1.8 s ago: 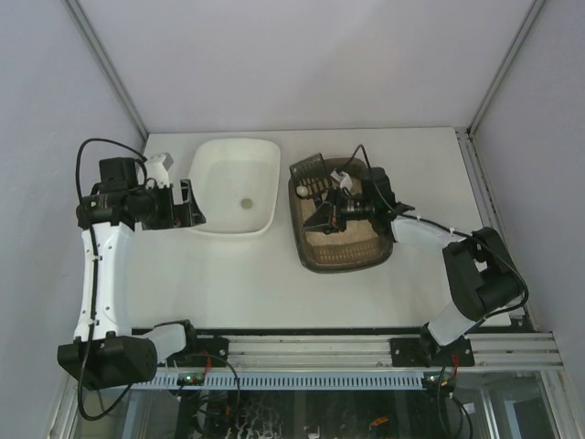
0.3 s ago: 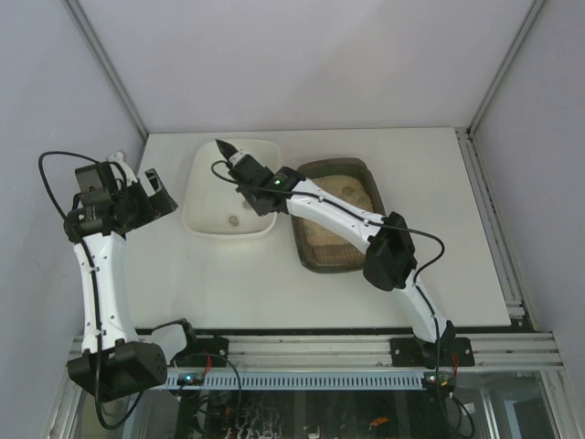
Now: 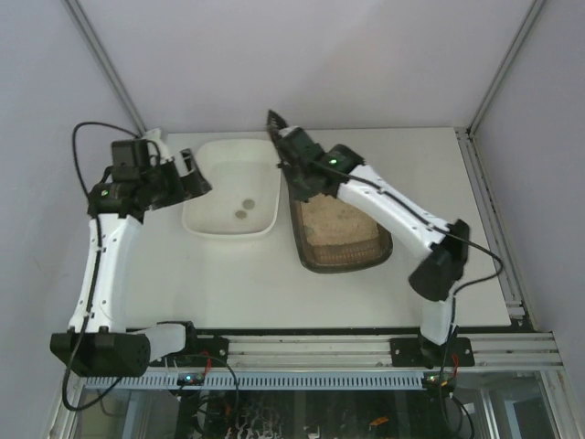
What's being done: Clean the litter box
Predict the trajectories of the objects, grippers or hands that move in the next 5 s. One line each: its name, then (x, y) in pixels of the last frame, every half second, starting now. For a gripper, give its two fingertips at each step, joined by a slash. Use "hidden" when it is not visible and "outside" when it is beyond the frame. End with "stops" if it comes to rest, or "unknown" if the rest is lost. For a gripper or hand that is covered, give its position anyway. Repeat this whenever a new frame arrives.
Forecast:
black slotted litter scoop: (287, 154) (369, 205) (349, 201) (346, 199) (343, 197) (342, 196) (351, 200) (351, 208) (342, 194) (338, 181) (330, 188)
small grey-green litter clump: hidden (359, 202) hidden hidden hidden hidden (344, 198) (338, 205) (331, 189) (325, 183) (319, 193)
robot's left gripper: (179, 196)/(210, 186) (285, 195)/(309, 182) (298, 202)/(319, 186) (292, 205)/(313, 188) (290, 206)/(310, 189) (286, 204)/(306, 187) (266, 199)/(287, 184) (224, 206)/(249, 198) (195, 222)/(225, 219) (189, 231)/(218, 226) (188, 231)/(218, 226)
robot's right gripper: (294, 196)/(298, 194) (368, 251)/(371, 251) (352, 246)/(355, 245) (358, 238)/(361, 238) (351, 238)/(355, 238) (334, 234)/(337, 235) (343, 241)/(346, 242) (333, 250)/(335, 252) (323, 236)/(323, 236) (322, 225)/(322, 225) (323, 228)/(323, 229)

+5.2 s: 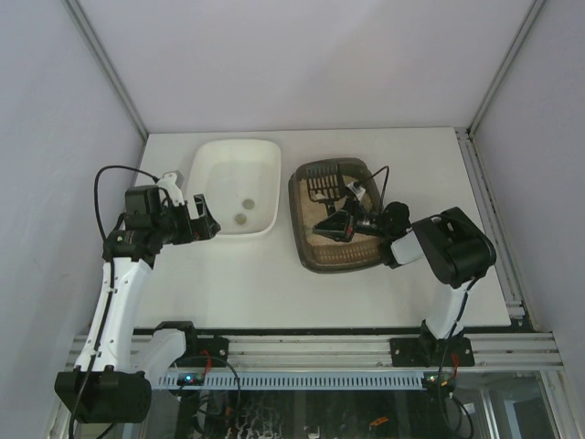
black slotted litter scoop: (327, 190) (332, 193) (341, 199) (319, 189) (286, 173) (263, 186) (261, 192) (323, 170) (352, 200) (349, 197) (345, 194)
small grey-green litter clump: (317, 196) (321, 195) (331, 202) (308, 191) (277, 177) hidden hidden (254, 229) (259, 225) stops
robot's left gripper: (188, 231)/(218, 226) (189, 235)/(219, 230) (190, 235)/(219, 230) (189, 235)/(219, 230) (171, 228)/(196, 214) (165, 235)/(189, 219) (162, 236)/(187, 220) (219, 198)/(244, 187) (286, 209)/(309, 195) (296, 201)/(316, 182) (296, 199)/(315, 180)
robot's right gripper: (314, 226)/(313, 228) (318, 222)/(317, 224) (328, 226)/(328, 228) (318, 239)/(319, 241) (286, 215)/(288, 216) (256, 232)/(259, 231) (274, 229)/(276, 227) (335, 216)/(338, 216) (350, 242)/(353, 243) (350, 231)/(353, 231) (344, 230)/(347, 230)

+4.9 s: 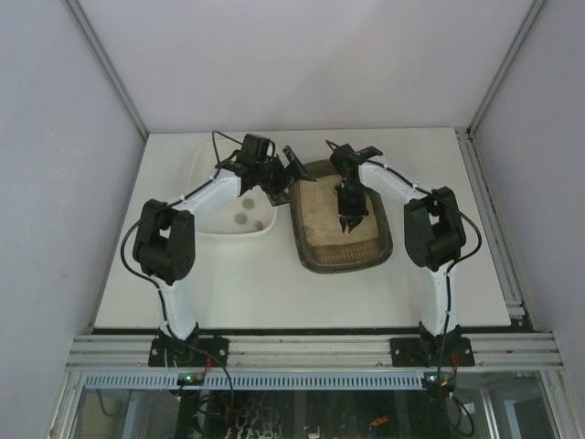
black slotted litter scoop: (346, 194) (345, 197) (345, 200) (340, 203) (350, 205) (345, 191) (340, 197) (326, 197) (308, 203) (273, 182) (247, 179)
grey-green litter clump: hidden hidden (333, 198) (329, 200) (340, 194) (334, 176) (338, 191) (321, 201) (303, 210) (268, 191) (244, 187)
robot's left gripper: (296, 199)/(316, 180) (296, 198)/(314, 179) (291, 198)/(310, 179) (269, 195)/(290, 178) (205, 197)/(232, 191) (183, 228)/(211, 219) (182, 231)/(209, 222) (183, 235)/(210, 226) (184, 240)/(211, 230) (188, 244)/(206, 223) (183, 247)/(200, 225)
robot's right gripper: (345, 232)/(348, 232) (334, 227)/(337, 228) (335, 233)/(338, 234) (331, 239)/(333, 240) (333, 240)/(333, 241) (328, 230)/(328, 230) (331, 229)/(331, 230) (320, 225)/(319, 226) (304, 238)/(304, 240) (278, 194)/(280, 196) (259, 228)/(262, 228)

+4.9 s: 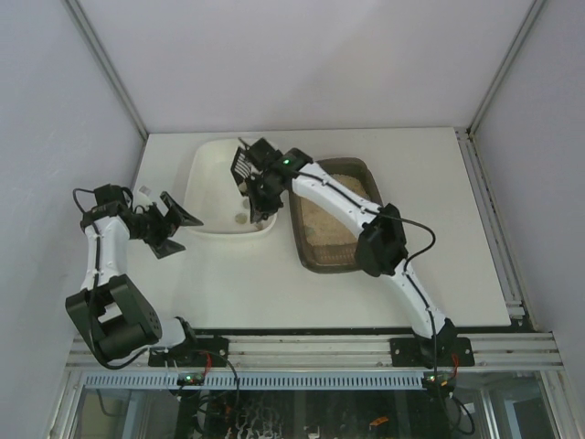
black slotted litter scoop: (247, 176) (245, 203) (238, 198) (265, 185) (292, 186) (319, 208) (335, 206) (345, 200) (351, 197) (356, 194) (356, 194)
grey-green litter clump: (244, 187) hidden hidden hidden (242, 228) stops
robot's left gripper: (185, 247)/(201, 224) (179, 248)/(197, 226) (173, 247)/(193, 226) (171, 246)/(192, 226) (185, 229)/(209, 215) (189, 229)/(212, 216) (190, 231)/(213, 218) (191, 231)/(214, 217) (193, 231)/(215, 218) (194, 231)/(217, 217) (239, 223)/(264, 214)
robot's right gripper: (254, 221)/(257, 220) (270, 235)/(272, 233) (270, 223)/(272, 220) (276, 218)/(278, 215) (338, 240)/(341, 238) (358, 254)/(361, 253) (372, 249)/(375, 248) (367, 244)/(370, 244) (356, 240)/(360, 240) (351, 235)/(354, 236) (346, 235)/(349, 237)

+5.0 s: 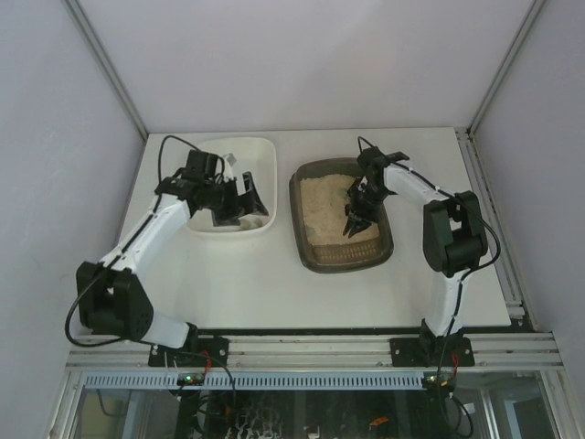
black slotted litter scoop: (356, 194) (346, 189) (348, 202) (344, 207) (343, 190) (329, 193) (322, 199) (332, 197) (342, 195) (351, 200) (349, 203)
grey-green litter clump: hidden (335, 190) (336, 199) (330, 198) (333, 194) (319, 199) (314, 205) (324, 202) (334, 198) (342, 204) (340, 209)
robot's left gripper: (241, 222)/(266, 213) (262, 201)/(286, 189) (259, 198)/(283, 186) (231, 217)/(258, 211) (201, 233)/(231, 228) (196, 241)/(226, 236) (194, 244)/(224, 239) stops
robot's right gripper: (345, 235)/(348, 236) (333, 226)/(335, 227) (336, 242)/(338, 243) (331, 246)/(333, 247) (328, 228)/(328, 228) (311, 234)/(311, 236) (317, 232)/(316, 234) (325, 230)/(325, 233) (330, 229)/(329, 231) (336, 243)/(337, 244) (331, 249)/(331, 250)

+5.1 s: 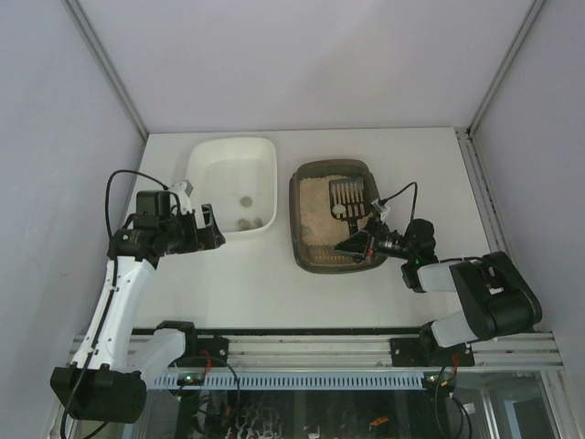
black slotted litter scoop: (348, 204) (348, 199) (342, 197) (317, 182) (259, 164) (237, 192) (247, 190) (278, 196) (326, 219) (331, 221) (329, 222)
grey-green litter clump: (339, 210) (338, 206) (333, 203) (307, 185) (259, 154) hidden (231, 225) (229, 230) stops
robot's left gripper: (193, 244)/(223, 239) (192, 244)/(222, 239) (192, 246)/(222, 242) (185, 246)/(215, 238) (171, 244)/(199, 231) (160, 245)/(189, 232) (160, 245)/(189, 232) (212, 236)/(240, 229) (264, 224)/(289, 214) (281, 219)/(303, 205) (283, 227)/(305, 212)
robot's right gripper: (332, 247)/(332, 248) (334, 245)/(334, 245) (325, 237)/(325, 239) (302, 211)/(302, 213) (255, 220)/(258, 220) (262, 230)/(264, 228) (272, 219)/(275, 217) (326, 234)/(329, 234) (336, 262)/(340, 263) (332, 256)/(335, 257) (320, 257)/(323, 258)

